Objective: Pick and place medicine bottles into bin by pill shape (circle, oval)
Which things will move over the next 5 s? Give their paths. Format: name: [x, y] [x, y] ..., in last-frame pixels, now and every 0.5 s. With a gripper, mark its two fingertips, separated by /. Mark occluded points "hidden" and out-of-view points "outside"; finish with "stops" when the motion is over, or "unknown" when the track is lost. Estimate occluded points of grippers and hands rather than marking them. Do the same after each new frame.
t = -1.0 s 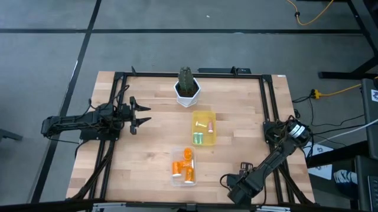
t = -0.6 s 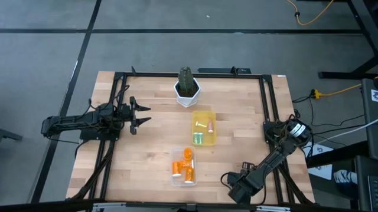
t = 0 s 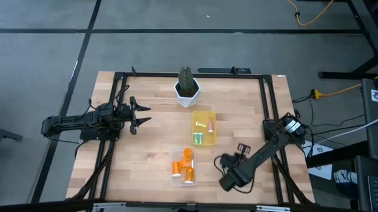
yellow medicine bottle: hidden [219, 143] hidden hidden hidden [206, 125] stops
robot's right gripper: [236, 161]/[237, 159] [211, 135]/[214, 132] [203, 129]/[207, 124] [204, 129]/[206, 122] [211, 107]/[215, 99] [218, 120]/[219, 112] [228, 121]/[229, 113] [236, 127]/[236, 119] [241, 138]/[239, 130] [243, 143]/[240, 135] [243, 143]/[240, 135]

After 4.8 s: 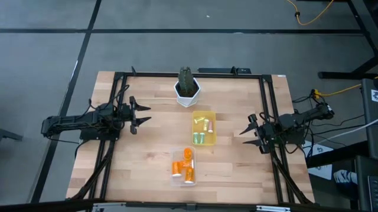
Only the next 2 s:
robot's right gripper: [243, 143]/[240, 135] [243, 143]/[240, 135] [239, 138]/[237, 129] [236, 134]/[235, 126] [236, 134]/[235, 126]

